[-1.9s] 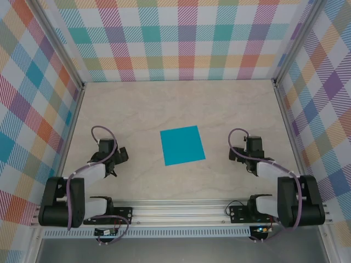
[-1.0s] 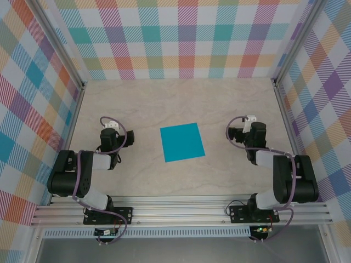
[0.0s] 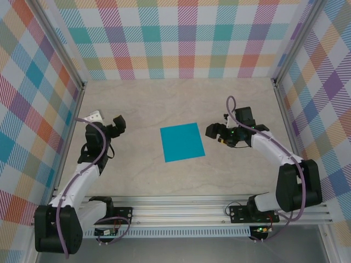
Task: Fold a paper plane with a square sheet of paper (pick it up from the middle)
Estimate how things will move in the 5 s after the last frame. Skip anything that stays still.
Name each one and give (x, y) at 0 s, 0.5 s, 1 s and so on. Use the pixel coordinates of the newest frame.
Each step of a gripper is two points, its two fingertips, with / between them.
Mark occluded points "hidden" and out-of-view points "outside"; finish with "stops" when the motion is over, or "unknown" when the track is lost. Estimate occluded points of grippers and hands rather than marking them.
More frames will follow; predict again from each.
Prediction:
blue square paper sheet: (183, 142) (183, 142) (183, 142) (187, 144) stops
robot's left gripper: (101, 124)/(119, 117) (114, 139)/(127, 127) (136, 147)/(150, 138) (147, 152)/(162, 145) stops
robot's right gripper: (206, 134)/(218, 140) (178, 142)/(190, 144) (177, 142)/(188, 144) (181, 142)/(192, 143) (182, 136)/(200, 137) (180, 142)/(198, 141) (179, 144)/(197, 142) stops

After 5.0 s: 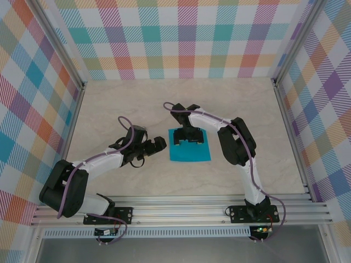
blue square paper sheet: (189, 145) (189, 145) (189, 145) (189, 146) (189, 146) (188, 146) (182, 136) (180, 135) (186, 141) stops
robot's left gripper: (149, 151)/(164, 145) (149, 152)/(164, 145) (149, 152)/(164, 145) (149, 151)/(164, 144) (149, 151)/(164, 144) (149, 151)/(164, 144) (148, 150)/(163, 143) (153, 149)/(166, 140) (167, 148)/(177, 141) (176, 146)/(182, 142) (181, 142)/(182, 142)
robot's right gripper: (180, 145)/(196, 143) (179, 144)/(197, 143) (180, 148)/(198, 146) (180, 148)/(198, 146) (179, 147)/(197, 145) (180, 147)/(195, 146) (183, 141)/(189, 141) (179, 131)/(184, 135) (186, 138)/(194, 144) stops

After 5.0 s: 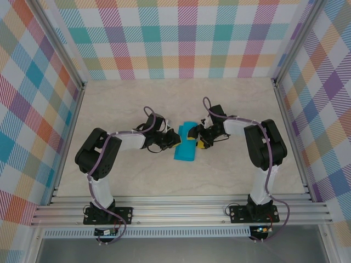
robot's left gripper: (181, 143)/(182, 142) (180, 143)/(180, 143) (179, 144)/(180, 143) (164, 137)/(172, 134) (161, 140)/(169, 136) (162, 140)/(170, 137) (166, 142)/(171, 139) (176, 142)/(176, 142) (176, 141)/(176, 141) (181, 140)/(181, 140) (181, 141)/(181, 141)

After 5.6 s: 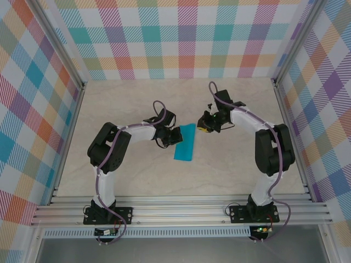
robot's right gripper: (197, 128)/(199, 129) (188, 136)/(188, 136) (191, 144)/(191, 144) (191, 145)/(191, 145) (191, 147)/(191, 147) (191, 150)/(191, 150) (190, 152)/(190, 152) (190, 154)/(190, 154) (192, 159)/(192, 159) stops

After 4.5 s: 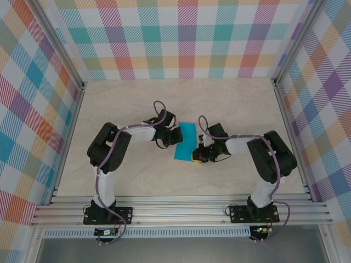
robot's right gripper: (192, 159)/(192, 159) (192, 159)/(192, 159) (192, 138)/(192, 138) (193, 142)/(193, 142) (194, 132)/(194, 132) (195, 137)/(195, 137) (193, 128)/(193, 128) (194, 132)/(194, 132) (196, 127)/(196, 127) stops

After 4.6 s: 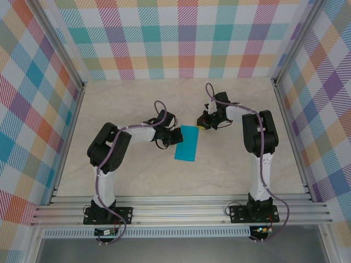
robot's left gripper: (182, 142)/(182, 142) (182, 142)/(182, 142) (182, 142)/(182, 142) (182, 142)/(182, 142) (183, 142)/(183, 142) (176, 143)/(180, 141) (173, 144)/(179, 141) stops
robot's right gripper: (196, 126)/(196, 126) (198, 126)/(198, 126) (198, 126)/(198, 126) (190, 158)/(190, 158) (193, 159)/(193, 159) (192, 140)/(197, 142) (190, 142)/(195, 145) (191, 145)/(196, 147) (191, 142)/(196, 145) stops

